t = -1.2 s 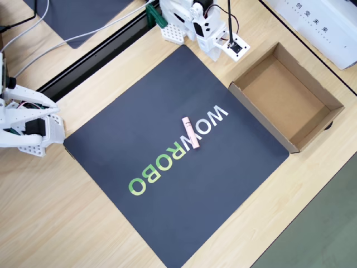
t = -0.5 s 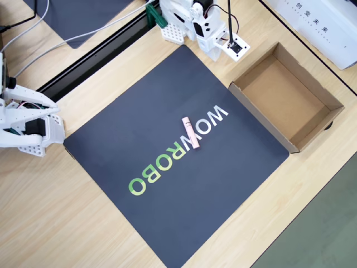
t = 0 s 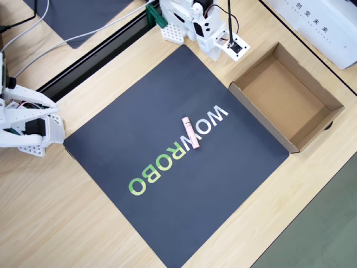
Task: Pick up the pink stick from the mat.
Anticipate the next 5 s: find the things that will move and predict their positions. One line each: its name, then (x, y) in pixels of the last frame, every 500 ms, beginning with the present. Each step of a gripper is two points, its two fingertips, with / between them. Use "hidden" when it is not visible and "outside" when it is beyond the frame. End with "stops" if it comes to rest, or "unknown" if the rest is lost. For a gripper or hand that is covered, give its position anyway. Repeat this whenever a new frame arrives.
gripper: (215, 60)/(215, 60) (215, 60)/(215, 60) (215, 60)/(215, 60) (215, 60)/(215, 60) (220, 60)/(220, 60) (224, 69)/(224, 69) (220, 87)/(220, 87) (204, 110)/(204, 110) (186, 123)/(199, 123) (183, 132)/(196, 132) (185, 138)/(190, 138)

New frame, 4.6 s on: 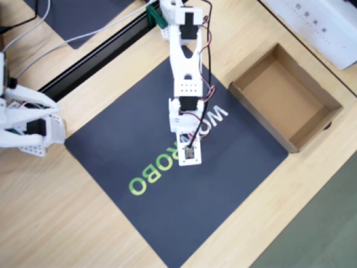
pink stick: (191, 132) (195, 132) (207, 129) (248, 110) (273, 93) (279, 89) (276, 93) (272, 97) stops
gripper: (182, 134)/(194, 134) (186, 138)/(191, 138) (199, 139)/(205, 138) (242, 120)/(248, 118) (274, 98)/(279, 95) (280, 97)/(284, 93) (280, 96)/(303, 78) (279, 94)/(280, 94) (272, 75)/(272, 75) (247, 58)/(247, 58) (230, 58)/(230, 58)

